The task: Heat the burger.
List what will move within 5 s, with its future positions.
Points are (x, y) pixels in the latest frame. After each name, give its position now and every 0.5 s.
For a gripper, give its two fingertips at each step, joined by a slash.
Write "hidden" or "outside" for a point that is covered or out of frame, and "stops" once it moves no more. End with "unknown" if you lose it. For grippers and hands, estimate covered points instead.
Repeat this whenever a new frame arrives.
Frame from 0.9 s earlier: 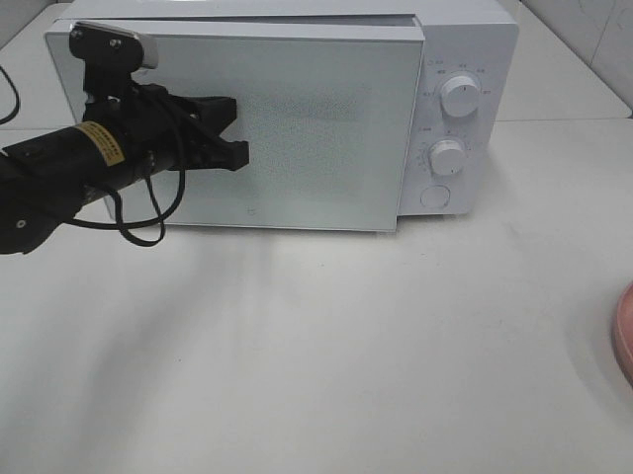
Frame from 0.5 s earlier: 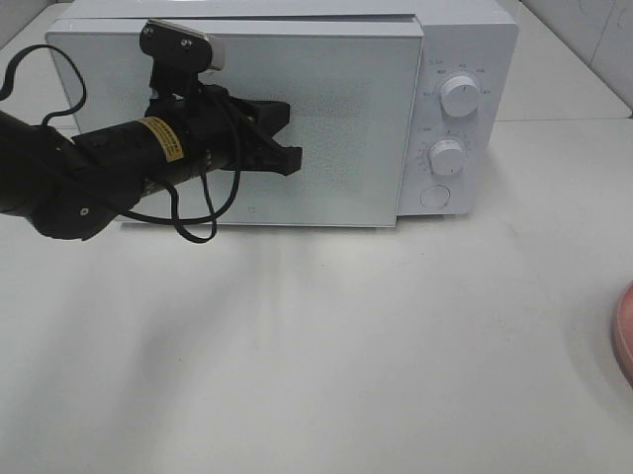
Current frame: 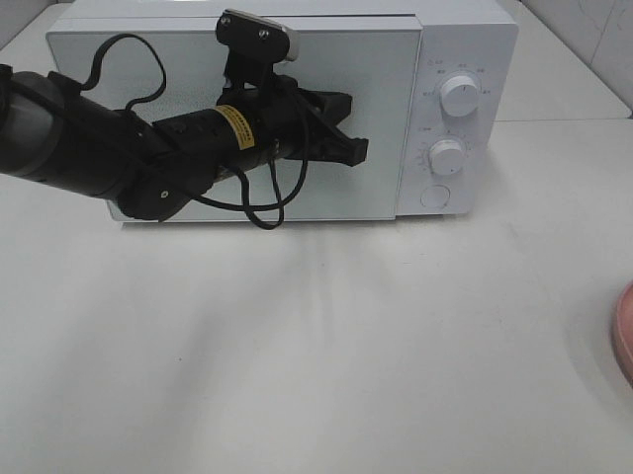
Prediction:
black robot gripper: (350, 104)/(366, 150) (355, 99)/(371, 142) (315, 119)/(314, 166) (219, 154)/(232, 175) (105, 244)/(97, 274) outside outside outside outside outside outside

